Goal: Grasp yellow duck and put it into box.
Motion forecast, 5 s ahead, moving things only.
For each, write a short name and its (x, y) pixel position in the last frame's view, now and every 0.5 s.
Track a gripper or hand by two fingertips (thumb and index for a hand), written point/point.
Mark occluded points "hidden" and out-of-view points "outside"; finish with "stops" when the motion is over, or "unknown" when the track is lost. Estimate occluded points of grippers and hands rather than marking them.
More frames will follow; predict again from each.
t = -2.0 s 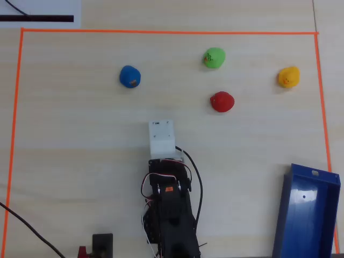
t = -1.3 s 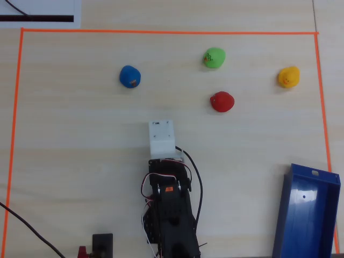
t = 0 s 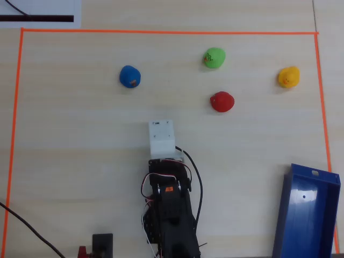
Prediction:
yellow rubber duck: (289, 77) (289, 77) (289, 77) (289, 77) (289, 77) (289, 77) (289, 77) (290, 76) (292, 77) hidden (321, 55)
human hand: outside outside outside outside outside outside outside (12, 109)/(2, 99) (12, 109)/(3, 96) (11, 117)/(5, 101) outside
gripper: (164, 160)/(162, 160) (165, 160)/(164, 160) (175, 136)/(175, 136) (203, 82)/(202, 82) (267, 71)/(267, 71) (287, 95)/(276, 81) (295, 88)/(278, 66) (302, 83)/(286, 63) (302, 82)/(293, 74) (305, 79)/(303, 77) (333, 61)/(332, 57)

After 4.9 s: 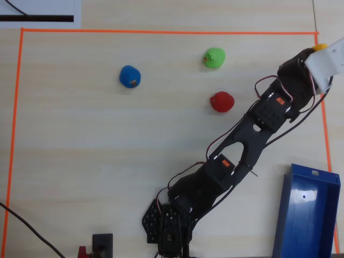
yellow rubber duck: (321, 55) hidden hidden (326, 215) (323, 210) (321, 206) (319, 202) stops
gripper: (323, 56)/(321, 53) outside (315, 196)/(316, 193) (320, 225)/(322, 222) (301, 233)/(303, 230) (313, 234)/(324, 218) outside (252, 95)/(252, 95) (165, 130)/(165, 130) (161, 150)/(161, 150) (164, 157)/(164, 157)

